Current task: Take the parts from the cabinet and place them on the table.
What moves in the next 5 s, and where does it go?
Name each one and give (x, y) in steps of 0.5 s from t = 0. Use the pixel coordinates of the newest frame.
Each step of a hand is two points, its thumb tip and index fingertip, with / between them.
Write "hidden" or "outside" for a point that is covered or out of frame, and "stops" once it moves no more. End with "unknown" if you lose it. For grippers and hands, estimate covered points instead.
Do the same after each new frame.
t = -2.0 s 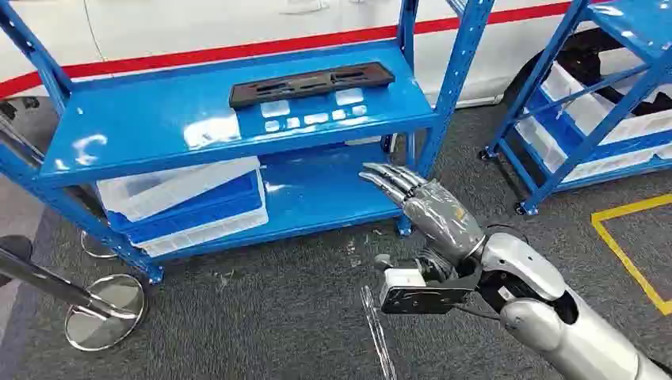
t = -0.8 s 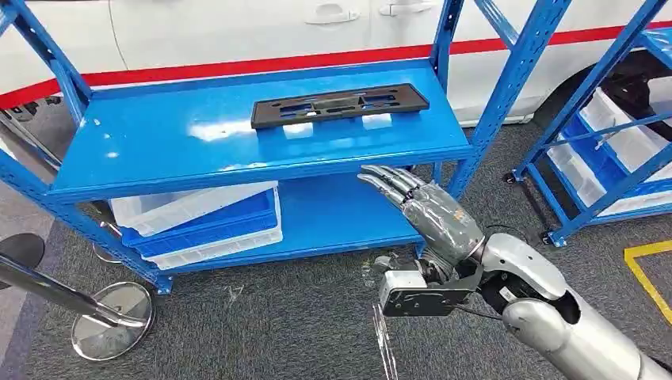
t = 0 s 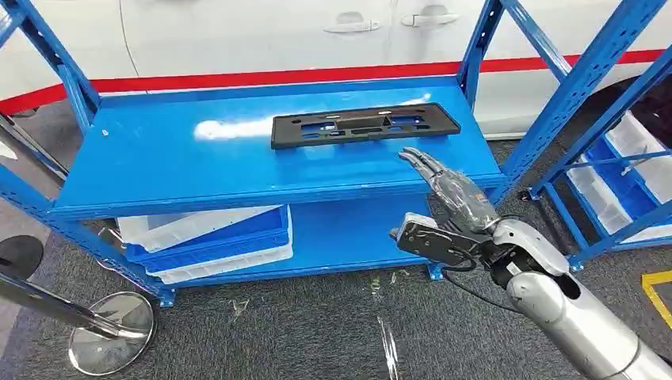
black plastic license plate holder: (364, 125) (373, 139) (370, 153) (367, 168) (367, 187) (362, 206) (369, 219) (363, 225) (362, 228) (350, 237) (328, 236)
right robot hand: (394, 232)/(399, 154) (410, 216)/(413, 146) (410, 215)/(418, 150) (404, 217)/(412, 159) (401, 220)/(409, 165) (395, 229)/(404, 178) (395, 233)/(404, 190) (400, 234)/(410, 204) (404, 238)/(413, 217) (406, 243)/(409, 224) (413, 244)/(405, 218)

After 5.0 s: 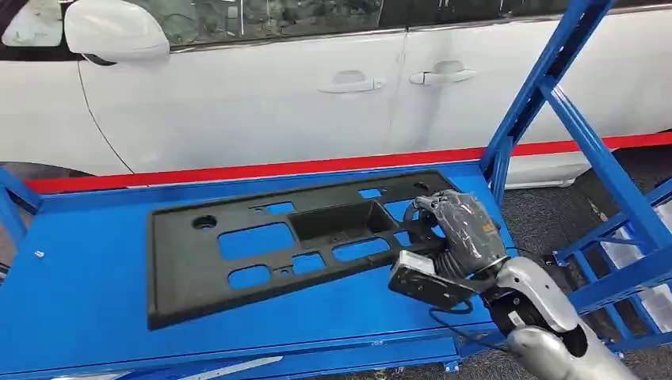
black plastic license plate holder: (328, 236) (303, 273) (310, 289) (320, 291) (308, 297) (295, 303) (297, 306) stops
right robot hand: (413, 244)/(405, 218) (418, 258)/(402, 231) (423, 273)/(405, 246) (427, 276)/(410, 249) (416, 280)/(397, 253) (407, 284)/(388, 257) (410, 286)/(390, 259) stops

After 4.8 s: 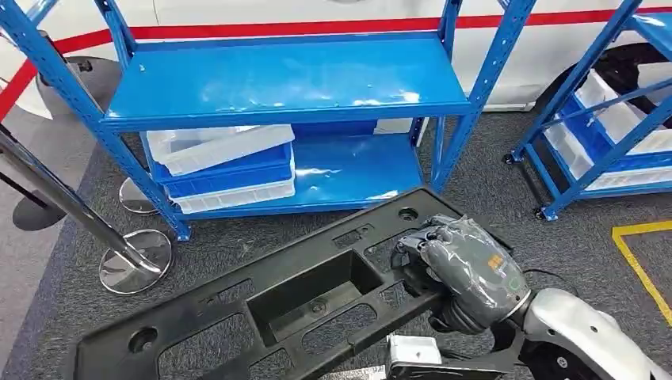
black plastic license plate holder: (300, 309) (298, 308) (291, 310) (277, 314) (259, 316) (249, 314) (247, 310) (249, 301) (294, 280) (394, 233) (436, 210)
right robot hand: (414, 287)/(394, 260) (413, 286)/(393, 259) (406, 288)/(387, 263) (394, 291)/(375, 266) (375, 291)/(356, 267) (364, 288)/(344, 264) (363, 289)/(344, 265) (366, 289)/(348, 264) (402, 272)/(385, 247) (483, 233)/(466, 207) (523, 217)/(505, 189)

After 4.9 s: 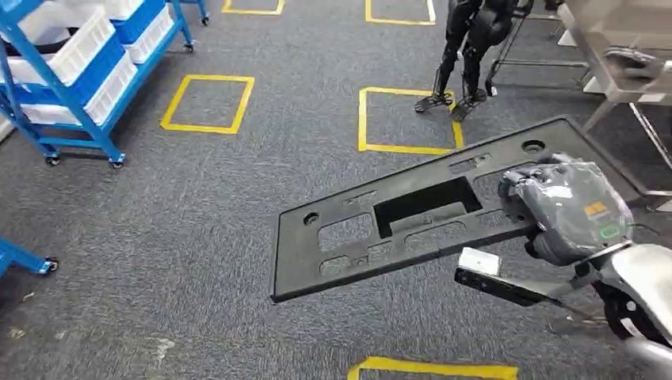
black plastic license plate holder: (435, 210) (443, 209) (450, 208) (456, 207) (454, 211) (483, 183) (481, 179) (479, 175) (471, 171) (438, 165) (406, 159)
right robot hand: (521, 216)/(503, 189) (530, 219)/(512, 192) (539, 221)/(520, 194) (546, 224)/(527, 197) (545, 227)/(526, 199) (573, 222)/(562, 196) (573, 219)/(561, 195) (573, 217)/(560, 193) (565, 212)/(551, 189) (526, 197)/(514, 173) (488, 181)/(477, 157)

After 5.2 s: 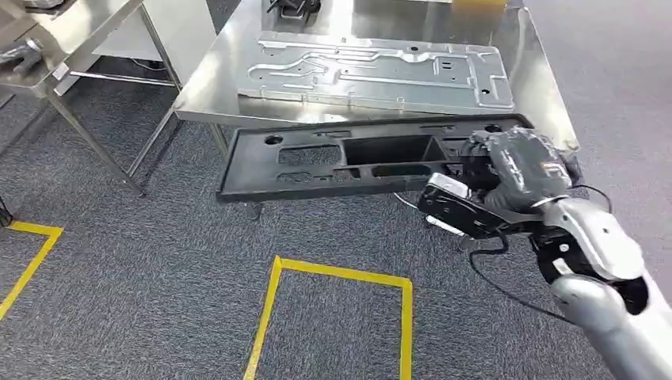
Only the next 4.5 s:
black plastic license plate holder: (393, 156) (375, 151) (356, 145) (345, 130) (345, 102) (354, 115) (391, 120) (411, 139) (418, 153) (404, 162)
right robot hand: (472, 175)/(462, 151) (454, 169)/(444, 145) (436, 162)/(426, 138) (432, 150)/(422, 126) (447, 129)/(436, 105) (455, 142)/(442, 118) (487, 144)/(476, 120) (498, 160)/(487, 136) (497, 171)/(486, 148) (476, 176)/(467, 154)

